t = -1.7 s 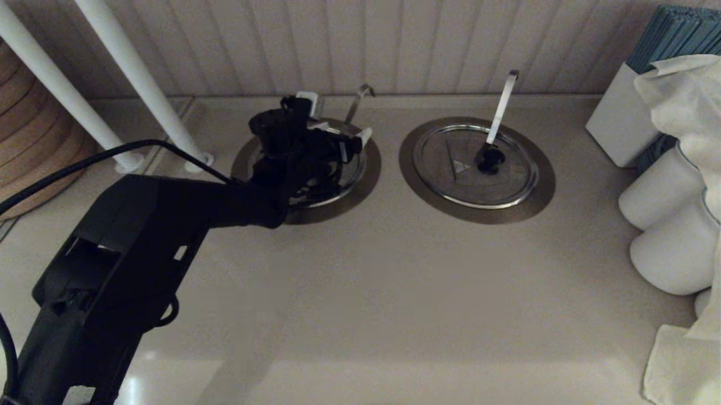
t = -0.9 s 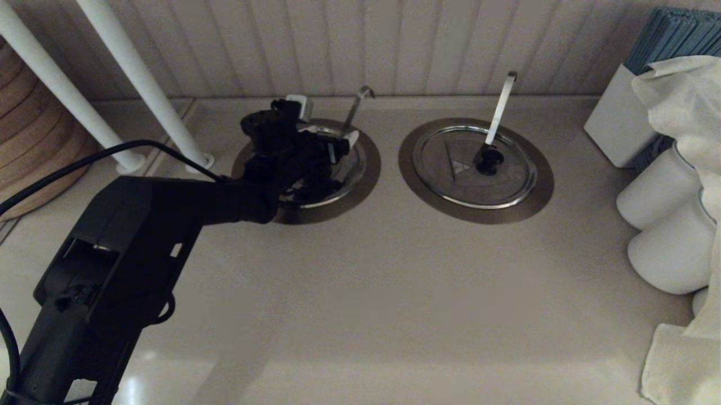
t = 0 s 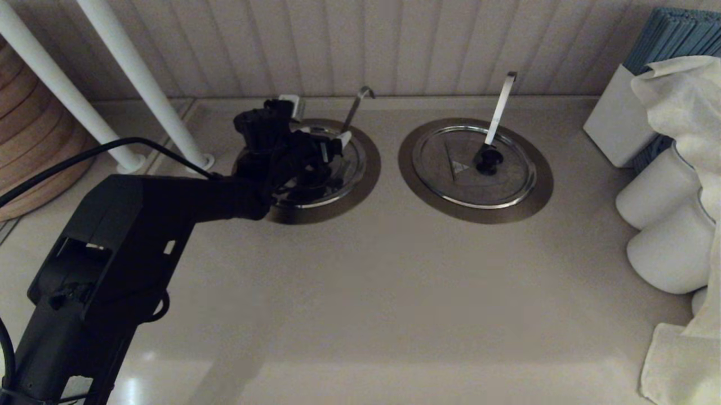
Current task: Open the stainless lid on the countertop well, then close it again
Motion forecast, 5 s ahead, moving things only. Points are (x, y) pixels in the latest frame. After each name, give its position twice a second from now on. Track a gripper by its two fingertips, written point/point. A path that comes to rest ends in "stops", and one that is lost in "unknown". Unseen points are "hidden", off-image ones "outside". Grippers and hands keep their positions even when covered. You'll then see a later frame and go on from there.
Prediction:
robot's left gripper: (313, 136)/(353, 140) (309, 137)/(348, 141) (302, 135)/(341, 139) (296, 129)/(336, 132) (291, 119)/(331, 116) (316, 135)/(355, 135) (317, 138)/(356, 140) (312, 138)/(352, 141) (305, 139)/(344, 143) (314, 138)/(354, 143) (309, 139)/(349, 149)

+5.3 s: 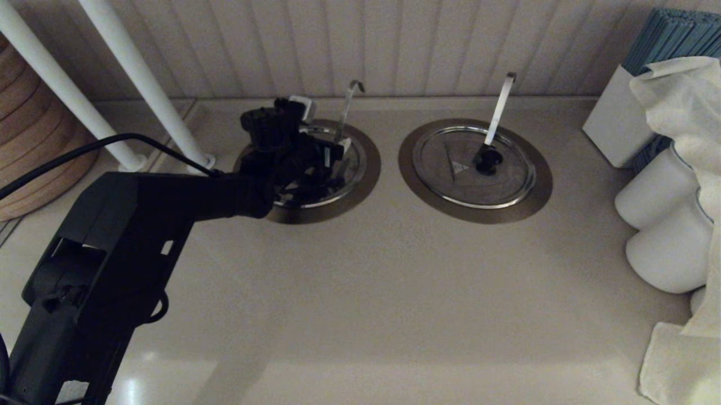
robot's left gripper: (309, 140)/(350, 151) (304, 143)/(344, 153) (300, 143)/(340, 153) (296, 146)/(336, 156) (289, 138)/(330, 147) (264, 108)/(307, 107) (246, 80)/(290, 68) (223, 95)/(273, 82) (157, 161)/(220, 148) outside/(40, 275) outside

